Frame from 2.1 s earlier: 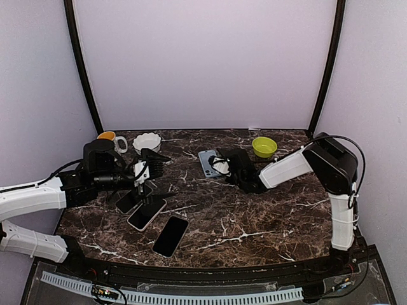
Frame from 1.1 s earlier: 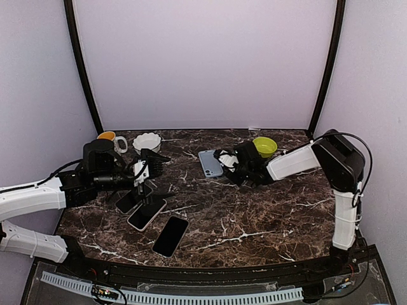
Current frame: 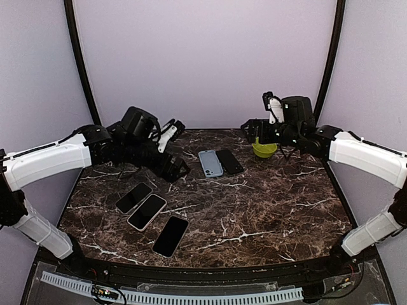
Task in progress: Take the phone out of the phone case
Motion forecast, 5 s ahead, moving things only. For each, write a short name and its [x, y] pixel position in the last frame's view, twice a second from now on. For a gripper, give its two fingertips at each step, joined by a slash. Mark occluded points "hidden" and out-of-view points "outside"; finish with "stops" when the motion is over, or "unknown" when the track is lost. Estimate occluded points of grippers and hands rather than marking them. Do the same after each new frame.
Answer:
black smartphone: [170, 236] [170, 236] [170, 236] [171, 236] [173, 237] [184, 232] [197, 222] [204, 212] [210, 206] stops
clear phone case with white ring: [170, 236] [170, 236] [170, 236] [171, 236] [173, 237] [184, 232] [197, 222] [204, 212] [210, 206] stops
robot's left gripper: [169, 156]/[189, 170] [152, 221]/[177, 232] [153, 242]/[179, 251] [154, 242]/[178, 252] [157, 243]/[178, 252] [170, 232]/[188, 244] [180, 218]/[192, 235] [190, 205]/[199, 225] [197, 197]/[204, 220] stops
robot's right gripper: [242, 128]/[265, 127] [249, 158]/[271, 160] [250, 162]/[272, 163] [250, 164]/[272, 165] [249, 167]/[271, 168] [248, 177]/[268, 179] [246, 185]/[264, 183] [239, 195]/[251, 195] [229, 201]/[239, 205] [225, 196]/[231, 200] [227, 200]/[229, 201]

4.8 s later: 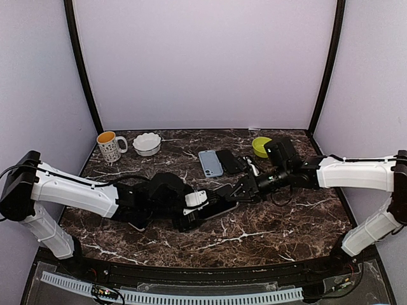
black smartphone: [212, 205] [211, 206] [221, 190] [223, 188] [216, 204] [210, 215] [207, 221] [205, 222] [204, 225] [203, 228] [202, 230]
clear phone case with white ring: [212, 205] [211, 206] [221, 190] [223, 187] [216, 203] [210, 214] [207, 220] [205, 222] [204, 224] [203, 227] [202, 230]
robot's left gripper: [198, 196]/[205, 220] [197, 197]/[203, 222] [189, 187]/[197, 218] [171, 174]/[177, 207] [176, 194]/[171, 222] [180, 215]/[174, 234] [181, 222]/[176, 236] [181, 224]/[177, 235] [181, 227]/[177, 236] [180, 232]/[176, 240] [179, 234]/[175, 243]
robot's right gripper: [226, 198]/[229, 200] [226, 202]/[228, 202] [233, 194]/[235, 194] [237, 181]/[239, 179] [234, 205]/[234, 202] [227, 213]/[227, 209] [224, 217]/[223, 213] [222, 219]/[221, 215] [221, 221]/[220, 217] [220, 225]/[218, 221] [219, 227]/[217, 223]

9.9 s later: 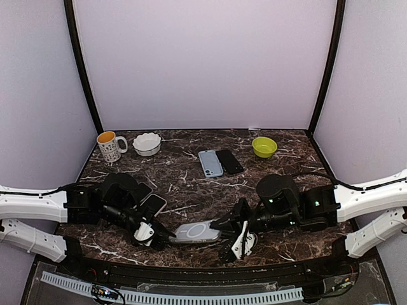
black smartphone: [196, 233] [195, 231] [194, 230] [191, 224] [195, 189] [199, 158] [187, 166] [177, 177] [173, 178] [171, 182] [172, 195]
clear phone case with white ring: [196, 232] [195, 231] [194, 229] [191, 223] [195, 188] [199, 157] [187, 165] [177, 177] [173, 178] [171, 181] [172, 194]
robot's left gripper: [175, 235]/[172, 241] [174, 231]/[172, 236] [172, 228]/[171, 232] [174, 213]/[169, 231] [166, 188]/[166, 211] [153, 163]/[157, 187] [150, 165]/[149, 184] [150, 179]/[146, 195] [151, 184]/[148, 196] [149, 191]/[147, 198] [151, 209]/[148, 215]
robot's right gripper: [213, 231]/[211, 228] [213, 232]/[211, 229] [210, 232]/[209, 229] [208, 224]/[206, 220] [210, 195]/[211, 191] [218, 161]/[220, 157] [212, 171]/[213, 167] [203, 178]/[203, 173] [199, 179]/[199, 175] [198, 182]/[198, 177] [199, 194]/[198, 190]

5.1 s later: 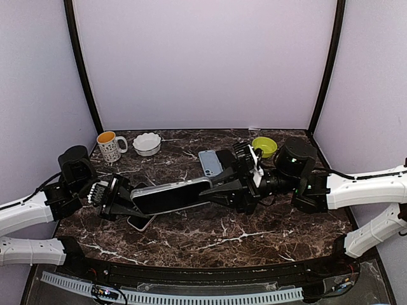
black smartphone: [172, 197] [171, 201] [170, 208] [172, 213] [193, 197] [206, 179] [200, 172] [196, 178] [193, 185] [190, 187] [181, 189]
clear phone case with white ring: [172, 196] [171, 200] [170, 207] [171, 211] [192, 195] [206, 177] [200, 170] [196, 176] [193, 183] [190, 185] [181, 186]
robot's left gripper: [151, 210]/[149, 217] [152, 217]/[149, 224] [154, 225]/[152, 230] [159, 221]/[155, 232] [163, 196]/[159, 222] [160, 185]/[159, 205] [160, 184]/[160, 204] [159, 181]/[160, 201] [160, 182]/[160, 201] stops
robot's right gripper: [199, 195]/[198, 191] [198, 200]/[197, 197] [196, 206]/[194, 202] [195, 208]/[194, 204] [215, 197]/[214, 193] [226, 181]/[226, 177] [220, 176]/[221, 172] [217, 183]/[218, 178] [215, 189]/[215, 185] [212, 191]/[213, 187] [206, 193]/[206, 189]

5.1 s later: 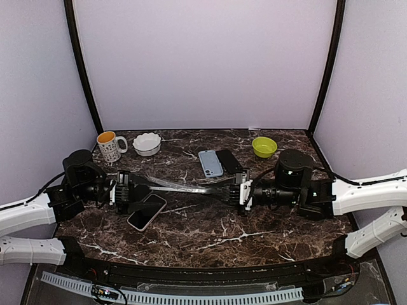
black smartphone: [180, 189] [174, 189] [173, 188] [173, 195] [175, 208] [177, 212] [178, 210] [178, 209] [178, 209] [178, 210] [179, 213]
clear phone case with white ring: [180, 186] [176, 186] [175, 185] [174, 192] [176, 206] [177, 211] [178, 209] [179, 208] [178, 207] [178, 208] [180, 211]
robot's left gripper: [161, 185]/[161, 203] [161, 187]/[161, 193] [161, 186]/[161, 189] [162, 192]/[162, 195] [162, 206]/[162, 209] [167, 211]/[166, 214] [169, 208]/[169, 210] [170, 207]/[169, 209] [169, 207]/[169, 210] stops
robot's right gripper: [202, 193]/[202, 189] [195, 194]/[195, 190] [192, 199]/[194, 178] [194, 201]/[204, 164] [182, 188]/[197, 160] [168, 206]/[184, 179] [171, 206]/[181, 190] [170, 206]/[178, 193] [171, 206]/[177, 195] [172, 209]/[177, 198] [179, 213]/[184, 204]

